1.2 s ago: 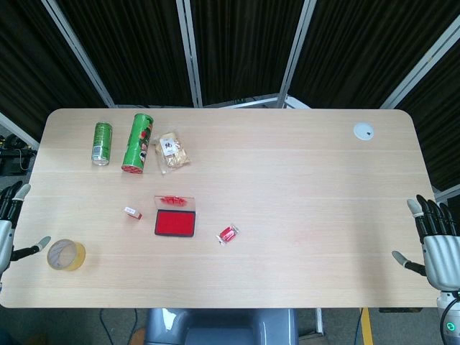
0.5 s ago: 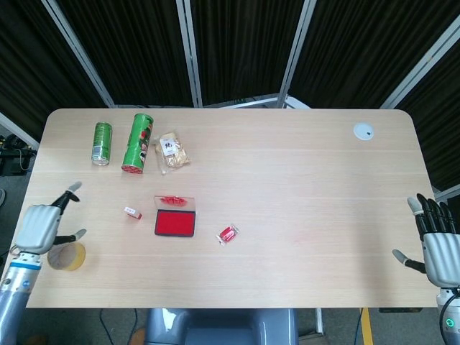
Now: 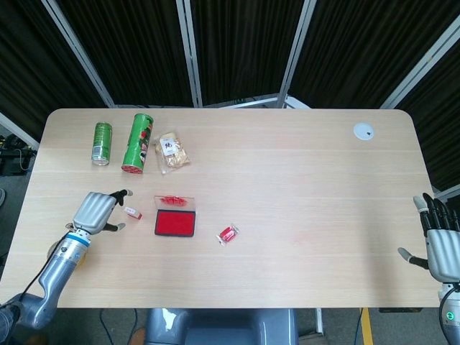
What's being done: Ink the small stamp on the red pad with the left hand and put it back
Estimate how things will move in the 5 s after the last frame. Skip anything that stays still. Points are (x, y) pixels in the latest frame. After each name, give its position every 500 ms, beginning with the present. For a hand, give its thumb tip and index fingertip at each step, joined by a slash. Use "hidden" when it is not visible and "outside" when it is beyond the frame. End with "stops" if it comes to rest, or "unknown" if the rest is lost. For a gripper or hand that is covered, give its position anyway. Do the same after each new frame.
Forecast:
small red and white stamp: (133, 213) (133, 213) (133, 213) (134, 212) (133, 211) (140, 210) (159, 212) (172, 219) (173, 221) (174, 222) (165, 213)
left robot hand: (124, 225)/(132, 193) (128, 218)/(132, 200) (130, 215)/(134, 202) (133, 214)/(136, 204) (134, 213)/(137, 205) (140, 213)/(143, 204) (159, 215)/(161, 205) (172, 221)/(175, 212) (175, 224)/(177, 214) (175, 225)/(178, 216) (166, 217)/(166, 207)
right robot hand: (400, 249)/(415, 198) (403, 249)/(419, 198) (402, 249)/(418, 198) (402, 249)/(418, 198) (402, 249)/(418, 198) (402, 249)/(419, 198) (403, 249)/(421, 197) stops

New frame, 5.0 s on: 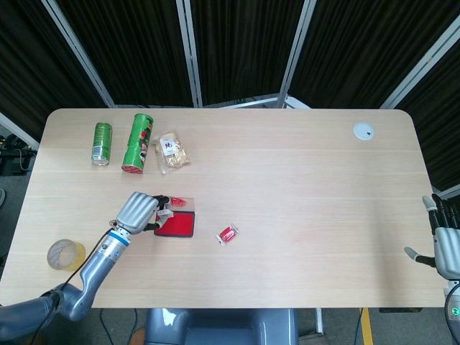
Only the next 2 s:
small red and white stamp: (165, 213) (147, 216) (141, 220) stops
left robot hand: (166, 217)/(166, 207) (147, 219)/(148, 209) (140, 223)/(143, 213) (138, 224)/(143, 209) (133, 221)/(138, 203)

